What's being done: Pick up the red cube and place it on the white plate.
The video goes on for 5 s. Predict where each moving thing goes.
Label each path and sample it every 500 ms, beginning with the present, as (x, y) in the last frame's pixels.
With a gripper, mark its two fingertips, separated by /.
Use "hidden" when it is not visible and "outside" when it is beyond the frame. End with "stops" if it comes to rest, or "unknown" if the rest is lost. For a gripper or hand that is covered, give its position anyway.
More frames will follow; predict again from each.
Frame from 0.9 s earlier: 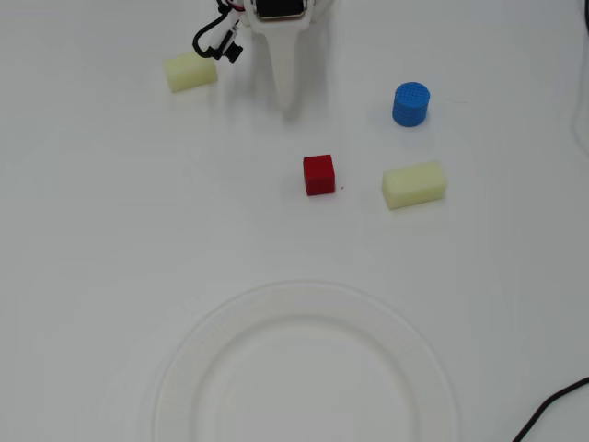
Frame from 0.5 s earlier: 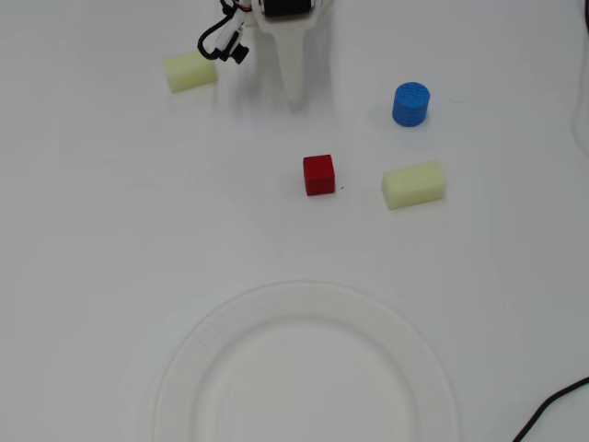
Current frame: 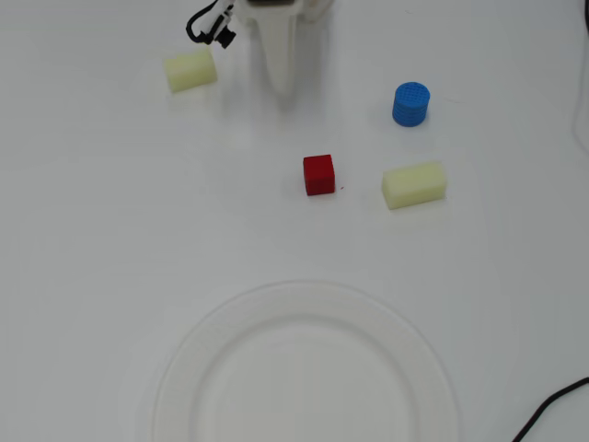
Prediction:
red cube: (318, 175) (318, 175) (318, 175) (318, 166) (323, 144) (304, 170) (308, 256) (321, 310) (323, 336) (328, 355) (328, 355)
gripper: (283, 74)/(283, 74) (335, 76)/(342, 104) (324, 117)/(333, 188) (316, 149)/(325, 200) (325, 156)/(326, 159) (297, 151)/(298, 150) (295, 293)/(296, 293) (314, 314)/(318, 317) (289, 273)/(302, 293) (285, 70)/(286, 67) (286, 76)/(269, 92)

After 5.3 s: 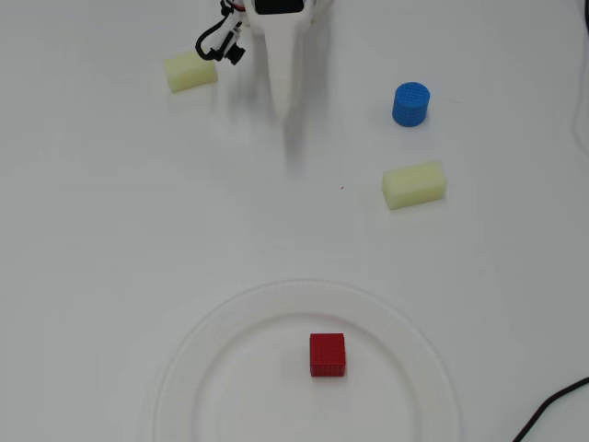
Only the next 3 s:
gripper: (292, 93)/(283, 114) (291, 96)/(291, 96) (289, 98)/(288, 106) stops

